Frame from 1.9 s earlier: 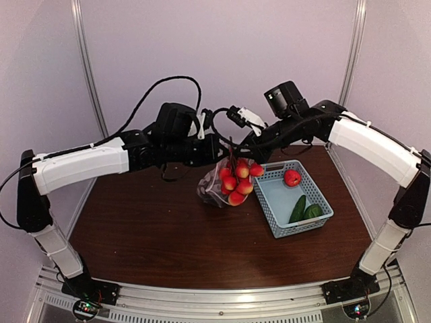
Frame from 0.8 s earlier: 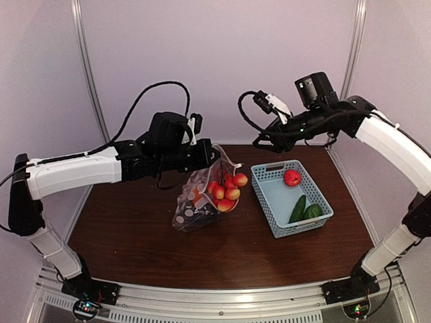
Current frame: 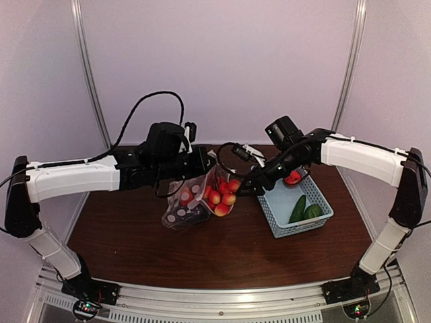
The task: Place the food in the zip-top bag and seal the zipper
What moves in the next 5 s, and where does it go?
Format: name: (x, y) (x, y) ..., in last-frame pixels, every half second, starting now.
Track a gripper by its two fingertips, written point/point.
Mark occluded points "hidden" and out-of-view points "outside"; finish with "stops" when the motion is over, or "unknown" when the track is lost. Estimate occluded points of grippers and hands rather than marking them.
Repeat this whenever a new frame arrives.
clear polka-dot zip-top bag: (197, 194) (195, 193) (192, 192) (191, 190) (202, 194) (210, 201) (209, 200) (206, 199) (202, 198) (202, 195) (208, 179)
bunch of red-yellow fruit: (222, 194) (220, 192) (218, 190) (217, 188) (227, 190) (231, 196) (230, 197) (226, 198) (222, 196) (222, 192) (223, 176)
robot's left gripper: (214, 161)/(215, 161) (208, 152)/(208, 152) (208, 151)/(208, 150) (212, 151)/(212, 151) (222, 152)/(222, 152) (222, 164)/(222, 164) (225, 160)/(226, 160) (217, 161)/(217, 161) (211, 158)/(211, 158) stops
robot's right gripper: (237, 194)/(242, 188) (233, 196)/(239, 190) (226, 192)/(231, 188) (221, 187)/(227, 184) (236, 184)/(239, 180) (238, 175)/(242, 172) (224, 182)/(227, 178) (234, 179)/(242, 164) (252, 207)/(258, 198) (235, 201)/(241, 195) (232, 196)/(232, 196)

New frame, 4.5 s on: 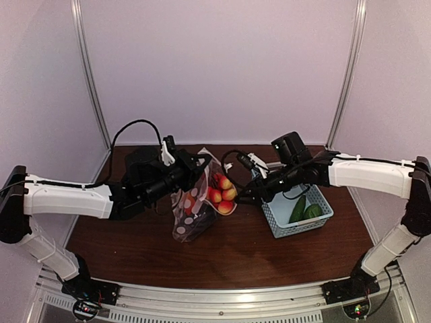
clear polka-dot zip-top bag: (202, 196) (208, 180) (213, 164) (210, 161) (200, 167) (196, 175) (199, 184) (200, 188) stops
bunch of red-yellow fruit: (222, 193) (223, 177) (224, 160) (218, 162) (207, 177) (202, 188) (203, 196) (204, 200) stops
red apple: hidden hidden (292, 178) (292, 178) (292, 178) (292, 178) (292, 178) (294, 182) (298, 190) stops
robot's left gripper: (209, 156)/(210, 156) (209, 157)/(209, 157) (218, 117)/(218, 117) (195, 141)/(195, 141) (210, 133)/(210, 133) (203, 158)/(203, 158) (210, 167)/(210, 167) (211, 166)/(212, 166) (214, 167)/(214, 167) stops
robot's right gripper: (235, 200)/(241, 195) (232, 197)/(232, 197) (235, 141)/(235, 141) (246, 150)/(246, 150) (237, 136)/(240, 134) (280, 162)/(287, 155) (286, 181)/(296, 172) (283, 180)/(293, 171) (289, 185)/(300, 175) (292, 194)/(303, 183) (294, 195)/(302, 187)

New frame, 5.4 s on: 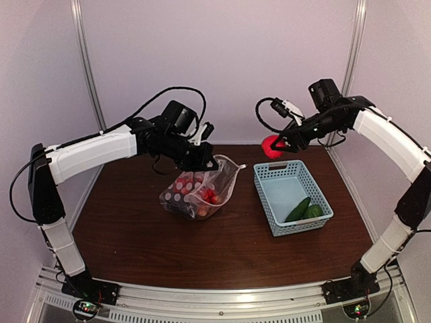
bunch of red-yellow fruit: (206, 201) (210, 199) (216, 199) (216, 200) stops
red apple: (273, 147) (229, 162) (223, 180) (221, 194) (220, 198) stops
robot's left gripper: (217, 168)/(218, 168) (223, 160)/(223, 159) (220, 154)/(220, 154) (216, 156)/(217, 156) (210, 160)/(210, 160) (210, 160)/(210, 160) (210, 160)/(210, 160) (210, 160)/(210, 160) stops
robot's right gripper: (272, 148)/(277, 140) (228, 162)/(230, 154) (221, 178)/(227, 167) (250, 159)/(253, 143) (303, 194)/(306, 177) (313, 213)/(317, 198) (315, 220)/(318, 208) (309, 187)/(313, 177) (309, 205)/(312, 190) (301, 218)/(298, 204) (295, 214)/(291, 207)

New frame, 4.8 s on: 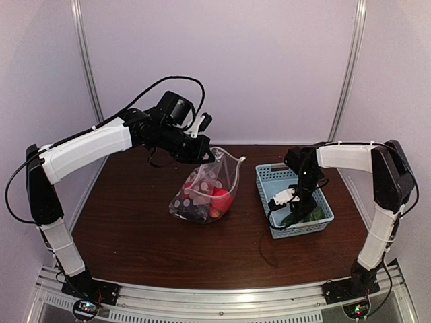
clear polka-dot zip-top bag: (208, 188) (207, 188) (208, 188) (207, 187) (206, 187) (206, 186) (205, 186) (206, 183) (206, 178) (195, 185) (193, 188)
bunch of red-yellow fruit: (213, 203) (213, 203) (213, 202) (212, 201) (212, 201) (212, 201) (211, 201) (213, 200) (216, 196) (204, 200) (200, 202)
red apple: (221, 200) (221, 200) (221, 199) (220, 197) (220, 197) (220, 197) (219, 197) (220, 194) (223, 189) (212, 196) (208, 199)
green cucumber: (294, 216) (294, 189) (272, 159) (229, 152) (215, 176) (217, 194) (217, 198) (215, 196) (206, 184) (197, 188) (195, 190)
robot's left gripper: (213, 160)/(214, 160) (212, 159)/(213, 159) (214, 160)/(215, 160) (216, 155)/(216, 155) (212, 153)/(212, 153) (211, 153)/(211, 153) (210, 155)/(210, 155) (209, 154)/(210, 154) (200, 128)/(201, 128) (199, 141)/(199, 141) (201, 164)/(201, 164)
robot's right gripper: (297, 219)/(293, 211) (297, 192)/(294, 184) (275, 154)/(273, 146) (227, 137)/(225, 130) (218, 160)/(217, 155) (231, 170)/(227, 156) (231, 202)/(225, 186) (224, 191)/(224, 191) (206, 148)/(206, 148) (218, 171)/(217, 154) (289, 188)/(293, 164)

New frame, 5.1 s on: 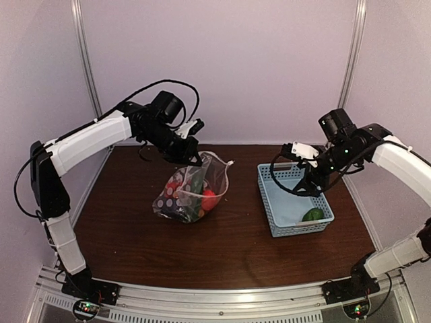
clear polka-dot zip-top bag: (193, 188) (192, 188) (192, 188) (192, 188) (192, 188) (192, 188) (192, 188) (192, 188) (192, 188) (195, 191) (212, 204)
bunch of red-yellow fruit: (201, 203) (200, 202) (200, 202) (200, 202) (200, 202) (200, 202) (200, 202) (200, 202) (200, 202) (204, 205) (230, 219)
green cucumber: (195, 190) (195, 190) (195, 190) (195, 190) (195, 190) (195, 190) (195, 190) (195, 190) (195, 190) (197, 195) (214, 208)
round green vegetable: (313, 216) (313, 216) (313, 216) (312, 217) (311, 217) (307, 215) (288, 170) (239, 142) (211, 166) (206, 207) (218, 224)
robot's right gripper: (293, 192)/(298, 167) (312, 203)/(312, 185) (316, 213)/(313, 198) (319, 221)/(316, 208) (318, 223)/(315, 210) (314, 221)/(312, 209) (296, 176)/(297, 162) (244, 151)/(245, 135) (219, 173)/(218, 159) (218, 184)/(219, 159) (254, 168)/(256, 149)

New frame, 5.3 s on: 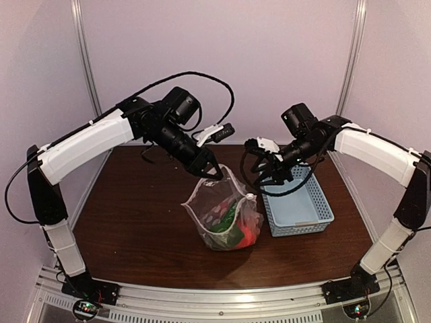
clear polka-dot zip-top bag: (224, 212) (218, 203) (215, 192) (215, 188) (213, 188) (213, 188) (213, 188) (212, 183) (211, 179) (214, 185) (217, 190)
bunch of red-yellow fruit: (249, 228) (244, 223) (238, 210) (237, 205) (236, 205) (235, 205) (235, 205) (234, 202) (234, 202) (237, 209) (241, 215)
red apple: (244, 237) (232, 229) (231, 214) (229, 210) (226, 211) (226, 211) (226, 211) (223, 204) (221, 197) (226, 201) (230, 205)
green cucumber: (226, 218) (219, 211) (217, 198) (215, 195) (213, 195) (213, 195) (213, 195) (211, 189) (211, 182) (214, 187) (217, 191)
round green vegetable: (226, 236) (213, 224) (213, 212) (211, 209) (207, 209) (206, 209) (206, 209) (203, 200) (199, 190) (202, 196) (204, 201)
robot's left gripper: (221, 178)/(221, 178) (219, 172)/(219, 172) (216, 160)/(216, 160) (214, 158)/(214, 158) (212, 158)/(212, 158) (211, 158)/(212, 158) (212, 158)/(212, 158) (207, 157)/(214, 158) (192, 117)/(199, 132) (234, 136)/(238, 152) (240, 143)/(242, 153)
robot's right gripper: (254, 185)/(252, 172) (267, 201)/(263, 186) (242, 194)/(242, 184) (249, 185)/(249, 172) (242, 188)/(243, 176) (235, 187)/(236, 179) (233, 182)/(234, 177) (234, 179)/(234, 179) (240, 153)/(240, 153) stops

